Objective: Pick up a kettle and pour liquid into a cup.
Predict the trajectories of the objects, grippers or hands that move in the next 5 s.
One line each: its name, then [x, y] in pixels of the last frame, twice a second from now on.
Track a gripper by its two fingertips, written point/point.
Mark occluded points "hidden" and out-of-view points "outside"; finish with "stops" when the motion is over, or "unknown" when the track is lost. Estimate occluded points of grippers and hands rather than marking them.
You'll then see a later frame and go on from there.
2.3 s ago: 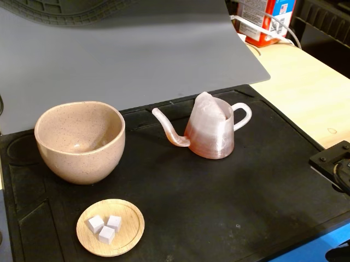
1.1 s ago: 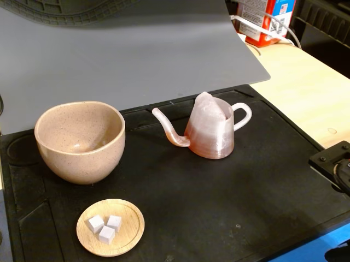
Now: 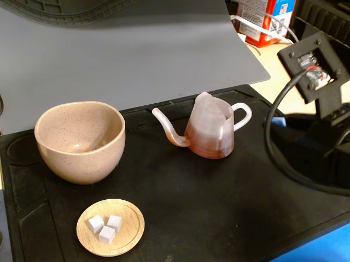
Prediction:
translucent pink kettle: [208, 127] [208, 127] [208, 127] [208, 127] [208, 127] [203, 112] [198, 97] [192, 83] [181, 80] [174, 78] [174, 69]
gripper: [260, 112]/[261, 112] [254, 107]/[255, 107] [239, 107]/[248, 102] [242, 102]/[251, 97] [238, 96]/[247, 91] [241, 96]/[243, 95] [246, 86]/[248, 84] [230, 51]/[232, 49] [204, 46]/[206, 44] [197, 30]/[198, 27] [195, 20]/[196, 17]

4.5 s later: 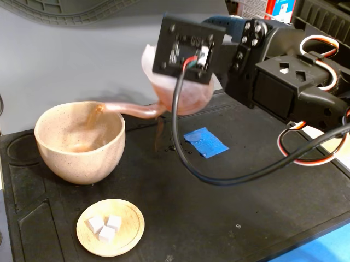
translucent pink kettle: [174, 78] [174, 69] [182, 71] [192, 88] [203, 116] [206, 125] [206, 122] [209, 124] stops
gripper: [197, 30]/[198, 27] [195, 20]/[196, 17] [199, 20]/[200, 17] [213, 34]/[215, 32] [246, 91]/[248, 90] [235, 95]/[236, 93] [234, 89]/[236, 87] [233, 88]/[238, 84] [232, 100]/[249, 83] [231, 105]/[249, 89] [242, 101]/[261, 85]

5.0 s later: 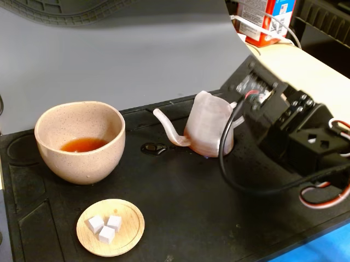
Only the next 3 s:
gripper: [242, 101]/[261, 85] [308, 33]/[309, 33] [343, 29]/[344, 29] [309, 143]/[309, 143] [340, 259]/[341, 259] stops

